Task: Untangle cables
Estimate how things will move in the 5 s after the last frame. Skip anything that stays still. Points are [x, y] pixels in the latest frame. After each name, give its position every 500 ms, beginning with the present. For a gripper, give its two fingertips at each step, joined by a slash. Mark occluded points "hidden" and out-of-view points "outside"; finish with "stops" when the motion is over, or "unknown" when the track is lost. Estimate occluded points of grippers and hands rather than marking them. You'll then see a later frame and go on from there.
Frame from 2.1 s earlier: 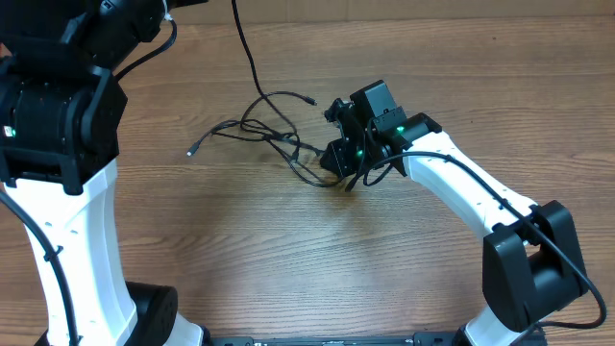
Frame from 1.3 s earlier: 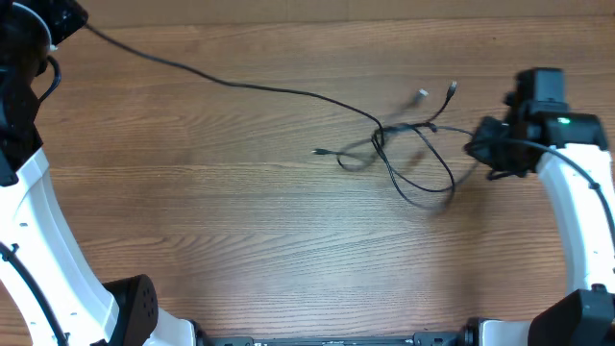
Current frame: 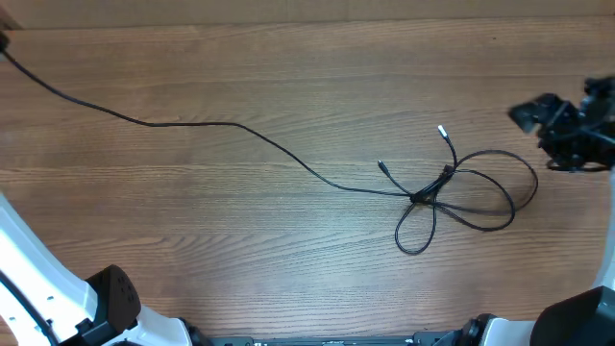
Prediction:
black cable with small plug: [223, 123] [231, 126] [239, 130] [247, 136] [259, 145] [302, 156] [300, 171] [274, 175] stops
robot's left gripper: outside [26, 12]/[27, 12] [35, 13]/[36, 13] [36, 15]/[37, 14] [67, 30]/[68, 30] [191, 76]/[191, 75] [195, 132]/[217, 130] [308, 133]/[335, 151] [378, 186]/[387, 213] [383, 192]/[392, 217] [397, 196]/[404, 220]
robot's right gripper: [510, 113]/[538, 140] [419, 157]/[454, 170] [371, 189]/[409, 181] [358, 218]/[387, 207] [362, 223]/[363, 223] [367, 151]/[367, 151] [429, 128]/[444, 135] [442, 126]/[474, 144] [443, 128]/[478, 147] stops

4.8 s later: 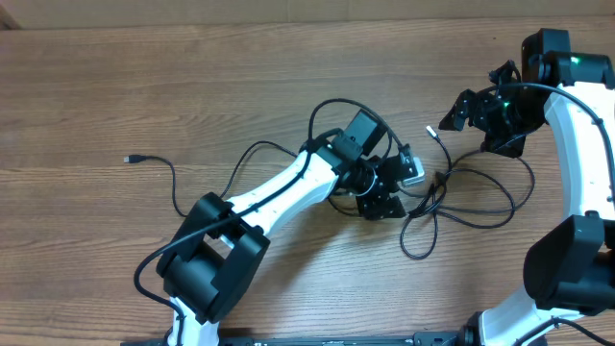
black cable with small plug: [274, 175] [274, 175] [264, 172] [246, 171] [170, 175] [101, 198] [94, 216] [106, 204] stops
black cable with silver plugs: [452, 201] [452, 201] [440, 190] [418, 177] [411, 173] stops
thin black USB cable: [480, 186] [480, 186] [466, 180] [445, 173] [438, 171] stops
robot's left gripper: [397, 193]/[404, 215] [398, 218]/[403, 235] [378, 201]/[379, 201] [373, 121]/[374, 121] [225, 49]/[225, 49] outside outside [117, 78]/[134, 70] [324, 122]/[358, 141] [349, 152]/[374, 173] [343, 167]/[359, 181]
robot's right gripper: [443, 128]/[479, 146] [443, 129]/[479, 148] [443, 129]/[479, 148] [420, 133]/[453, 152] [413, 127]/[445, 145] [414, 131]/[447, 149] [415, 133]/[448, 152] [423, 132]/[458, 148] [430, 123]/[467, 143] [436, 123]/[474, 145] [436, 123]/[474, 145]

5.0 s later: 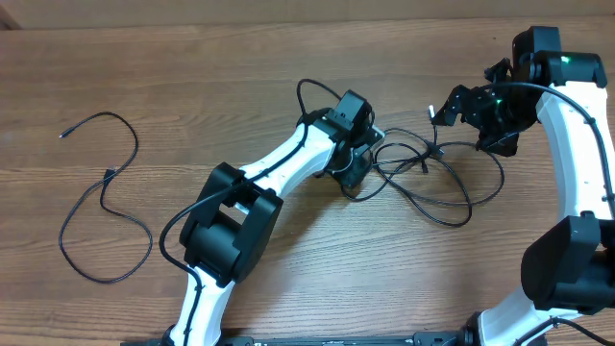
black cable with silver plugs: [411, 173] [409, 171] [411, 165] [399, 159] [370, 144] [364, 104] [361, 114] [362, 108] [362, 105] [357, 99] [356, 94]
thin black USB cable: [438, 171] [438, 170] [434, 168] [418, 168] [392, 176] [404, 180] [426, 171] [432, 169] [433, 168] [428, 164] [423, 159]
robot's left gripper: [343, 167]/[359, 181] [348, 178]/[348, 179] [359, 141]/[360, 141] [355, 129]/[356, 129] [348, 103]/[349, 103] [343, 34]/[343, 34] [354, 10]/[354, 10] outside outside stops
robot's right gripper: [436, 123]/[474, 145] [436, 123]/[474, 145] [435, 126]/[474, 148] [435, 130]/[476, 153] [427, 132]/[457, 149] [411, 122]/[438, 131] [385, 112]/[418, 125] [381, 114]/[413, 131] [368, 128]/[401, 135] [350, 124]/[379, 127] [350, 114]/[367, 116]

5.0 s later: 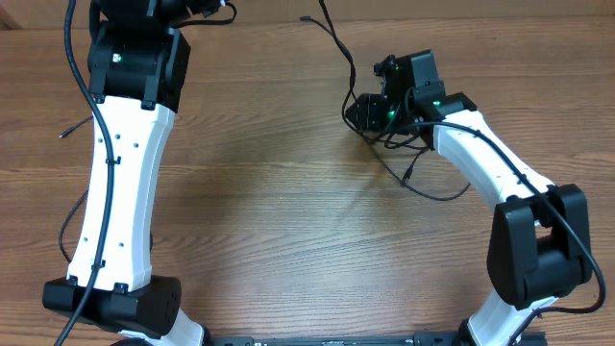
black cable with silver plugs: [356, 94] [351, 69] [322, 106] [309, 146] [245, 111] [266, 150] [277, 169] [274, 160] [271, 151] [269, 146] [269, 146]
thin black USB cable: [423, 159] [423, 165] [471, 149] [514, 140] [524, 142] [485, 151] [461, 156] stops
robot's left gripper: outside outside outside [126, 23]/[126, 23] outside outside [228, 68]/[228, 68] [246, 102]/[281, 109] [353, 156]/[371, 185] [365, 203]/[375, 225] [371, 202]/[376, 209]
robot's right gripper: [350, 114]/[367, 116] [400, 140]/[400, 140] [525, 143]/[525, 143] [583, 151]/[583, 151] [589, 161]/[589, 161] [518, 128]/[535, 150] [483, 129]/[517, 159] stops

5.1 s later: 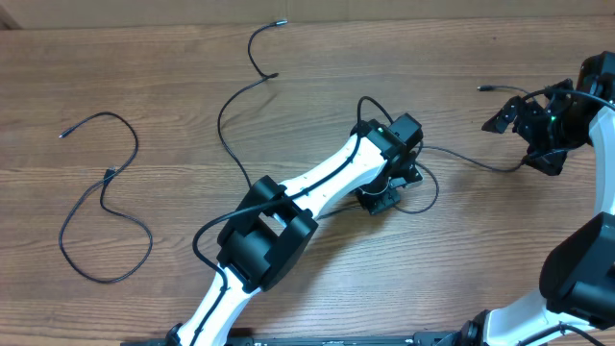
black cable with silver plugs: [269, 146] [264, 130] [255, 113] [204, 120] [198, 149] [200, 169] [192, 169] [183, 164] [173, 159] [123, 194] [73, 228]
thin black USB cable: [461, 156] [452, 144] [432, 131] stops
robot's left gripper: [373, 205]/[373, 205] [364, 123]/[364, 123] [282, 63]/[283, 63] [80, 90]/[80, 90] [13, 165]/[34, 148] [79, 128]/[128, 105] [228, 139]/[270, 146] [228, 168]/[263, 177] [229, 151]/[230, 151] [57, 78]/[57, 78] outside

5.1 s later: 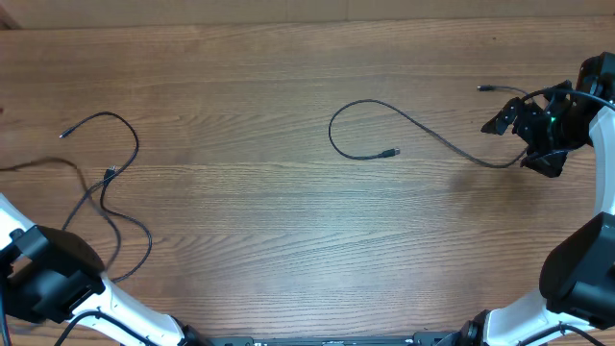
thin black USB cable: [432, 131] [432, 131] [432, 131] [432, 131] [432, 131] [432, 131] [432, 131] [394, 132] [368, 133] stops
robot's left gripper: outside [59, 111]/[98, 77] [282, 45]/[330, 54] [379, 123]/[410, 152] [364, 129]/[386, 160] [360, 141]/[375, 163] [359, 153]/[368, 165] [314, 152]/[315, 152] [149, 83]/[149, 83] [108, 54]/[108, 54] [179, 68]/[180, 68]
robot's right gripper: [485, 131]/[520, 161] [485, 130]/[520, 160] [485, 130]/[520, 160] [485, 131]/[520, 161] [484, 132]/[520, 162] [484, 132]/[520, 162] [484, 132]/[520, 162] [484, 132]/[520, 162] [484, 130]/[519, 160] [492, 121]/[520, 149] [508, 105]/[530, 130]

